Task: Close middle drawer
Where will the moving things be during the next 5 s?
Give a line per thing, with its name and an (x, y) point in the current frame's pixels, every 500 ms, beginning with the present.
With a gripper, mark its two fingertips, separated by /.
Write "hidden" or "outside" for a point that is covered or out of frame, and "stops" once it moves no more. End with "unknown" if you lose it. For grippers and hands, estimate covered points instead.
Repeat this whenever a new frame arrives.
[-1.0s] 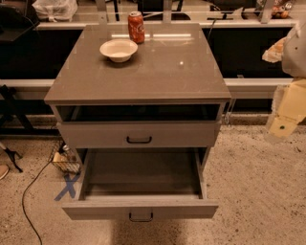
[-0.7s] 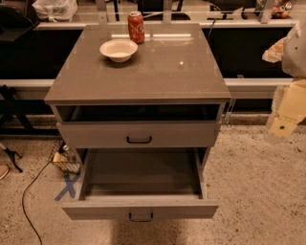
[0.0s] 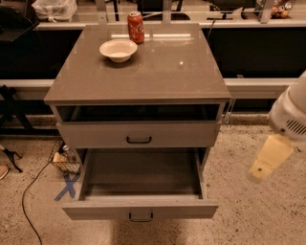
grey drawer with black handle: (142, 185) (142, 185) (142, 185) (142, 185) (142, 185) (142, 185) (142, 185) (142, 185) (142, 185) (142, 181) (142, 178)
robot gripper: (254, 181)/(250, 174) (245, 191)/(241, 184) (237, 200)/(233, 194) (224, 211)/(220, 206) (203, 224)/(200, 220) (198, 227)/(196, 223) (197, 227)/(194, 223) (198, 228)/(195, 223) (200, 230)/(197, 225) (196, 225)/(194, 220) (193, 220)/(191, 215)

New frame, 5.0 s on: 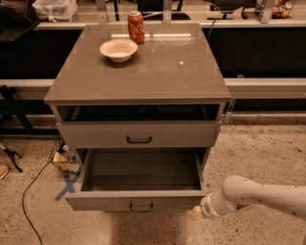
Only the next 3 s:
grey drawer with black handle: (142, 178) (142, 176) (142, 173) (142, 169) (142, 162) (142, 158) (142, 154)
robot gripper: (193, 220)/(191, 215) (191, 215)/(189, 210) (188, 210)/(187, 206) (185, 204)/(183, 199) (180, 193)/(178, 189) (174, 179)/(173, 175) (171, 174)/(170, 169)

